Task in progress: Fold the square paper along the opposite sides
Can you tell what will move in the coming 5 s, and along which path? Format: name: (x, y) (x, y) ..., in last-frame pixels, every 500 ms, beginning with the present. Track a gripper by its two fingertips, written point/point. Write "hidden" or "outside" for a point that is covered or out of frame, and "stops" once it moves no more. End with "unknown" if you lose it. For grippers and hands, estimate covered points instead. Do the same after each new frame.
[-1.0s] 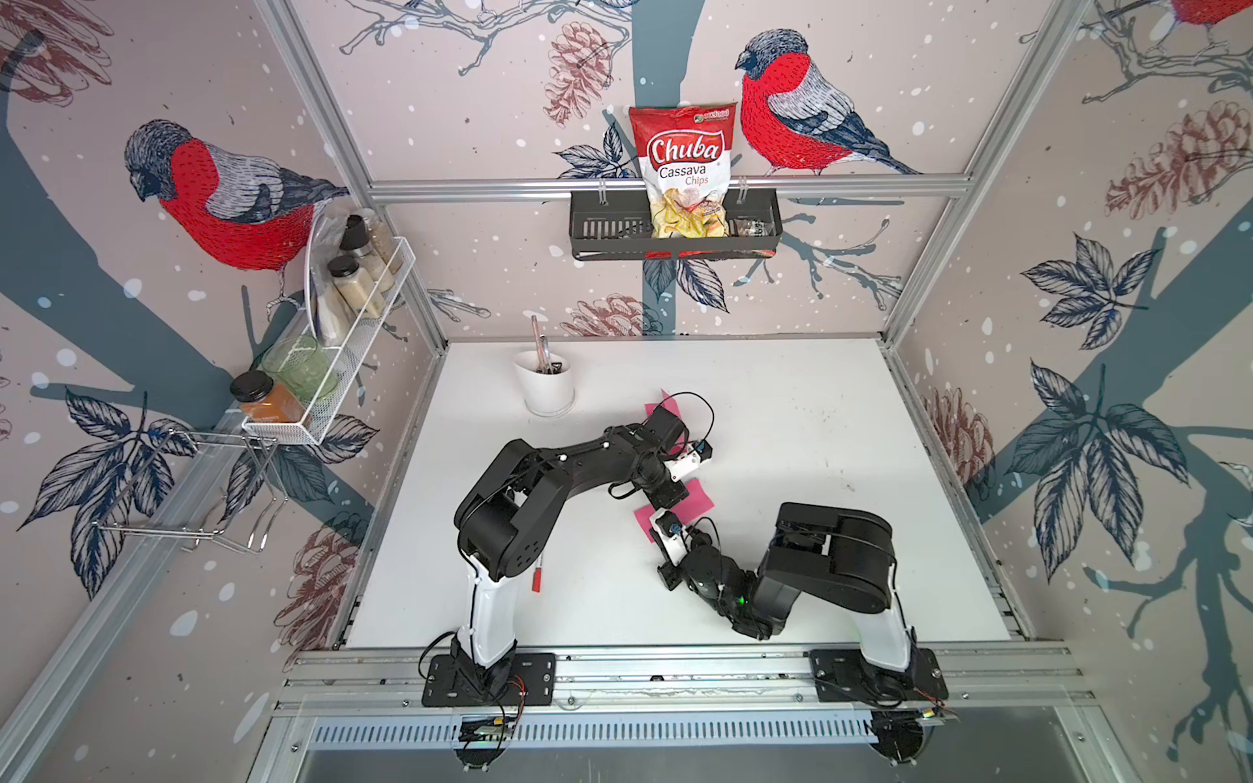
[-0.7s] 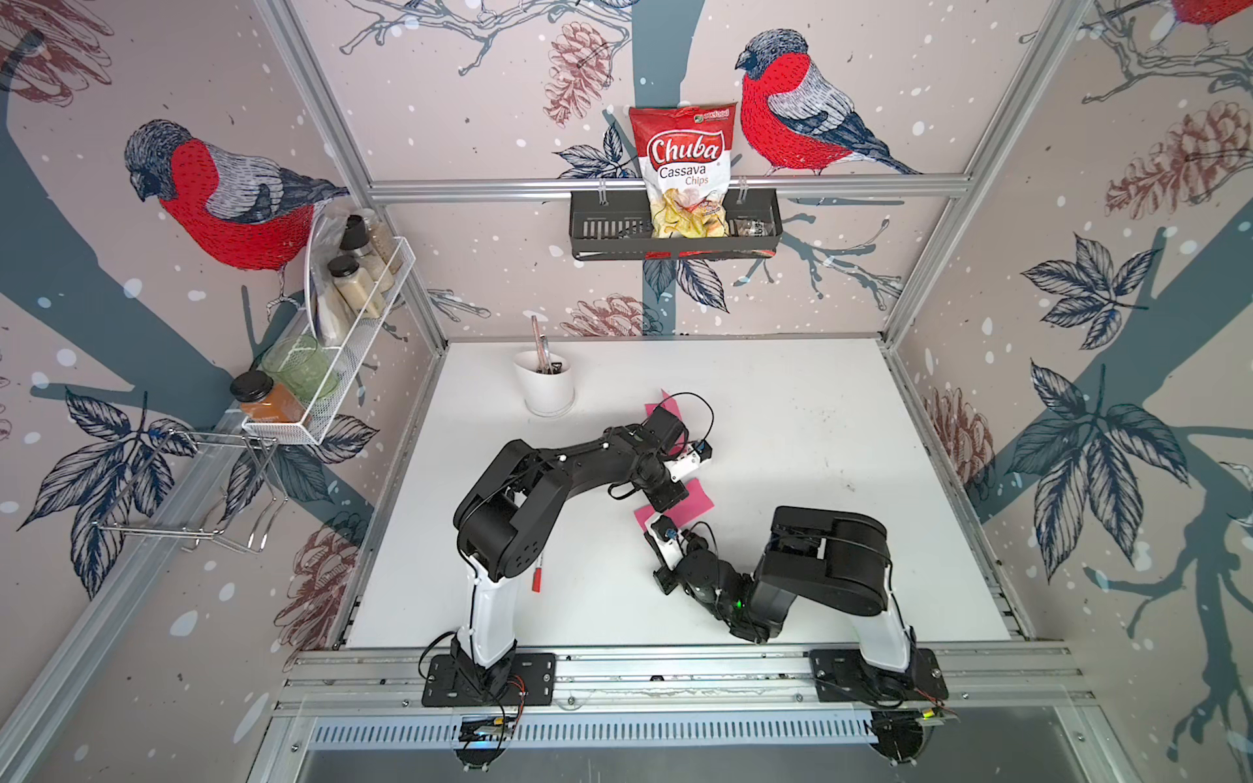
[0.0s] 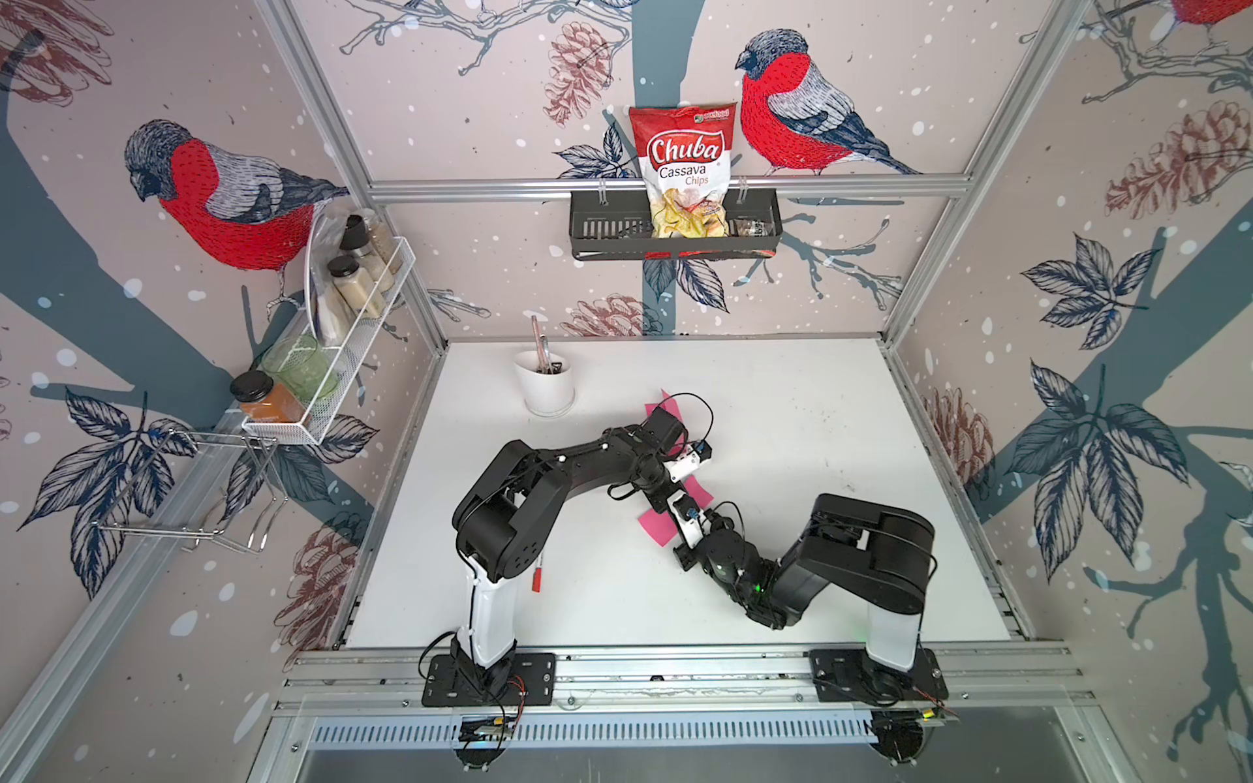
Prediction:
robot's right gripper: (669, 511)/(670, 510) (675, 517)/(676, 516) (695, 513)/(696, 513) (706, 488)/(706, 488) (700, 499)/(700, 499) (722, 492)/(723, 492) (706, 508)/(707, 508) (698, 507)/(699, 507) (701, 508)/(701, 507) (704, 507)/(705, 507) (735, 487)/(736, 487)

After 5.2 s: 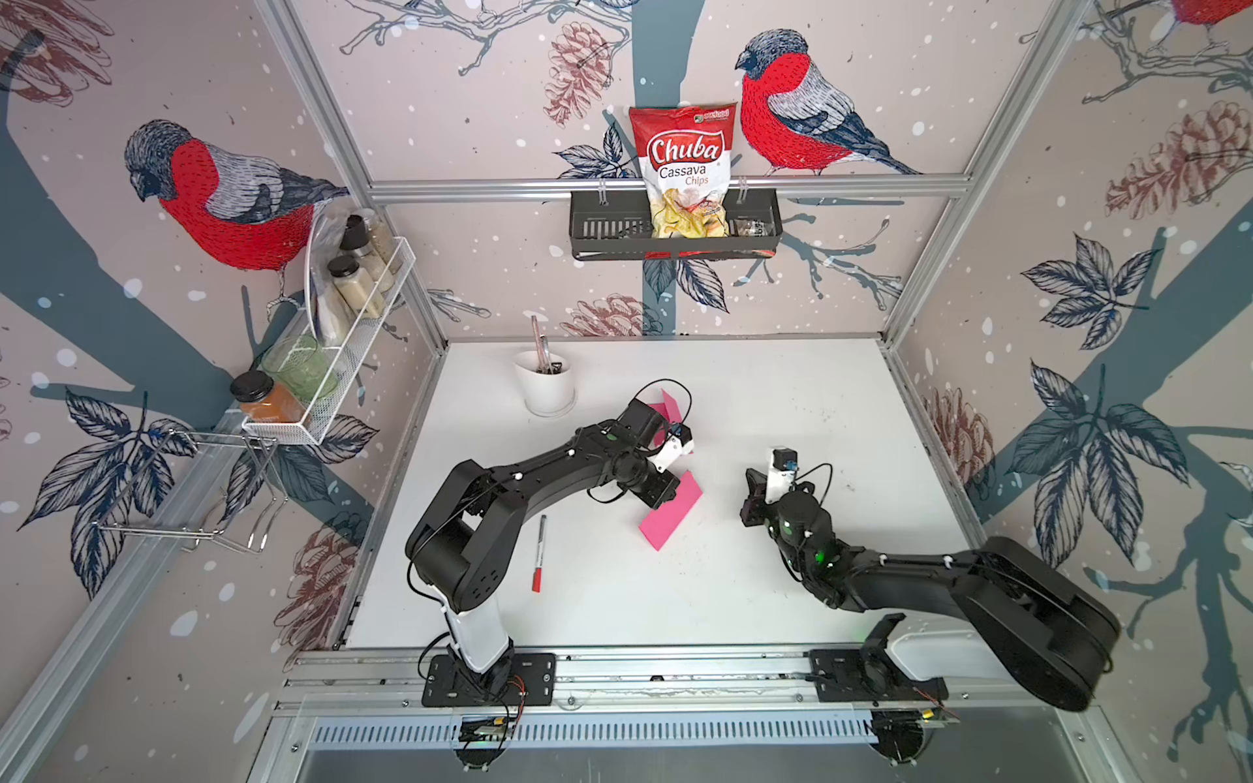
folded pink paper: (670, 511) (703, 505) (703, 513) (704, 520) stops
robot's left gripper: (674, 496)/(674, 496) (697, 495)/(698, 495) (696, 503)/(696, 503) (692, 516)/(697, 515) (684, 517)/(698, 515) (665, 507)/(699, 505) (665, 504)/(695, 504) (614, 425)/(661, 433) (497, 448)/(547, 443) (485, 445)/(532, 443) (486, 441)/(533, 437)
robot's right gripper: (749, 471)/(750, 471) (746, 472)/(746, 472) (725, 488)/(726, 488) (717, 492)/(717, 492) (711, 499)/(712, 499) (712, 499)/(713, 499) (712, 489)/(716, 488) (778, 424)/(817, 427) (843, 446)/(889, 457) (848, 429)/(897, 443) (835, 430)/(883, 441)

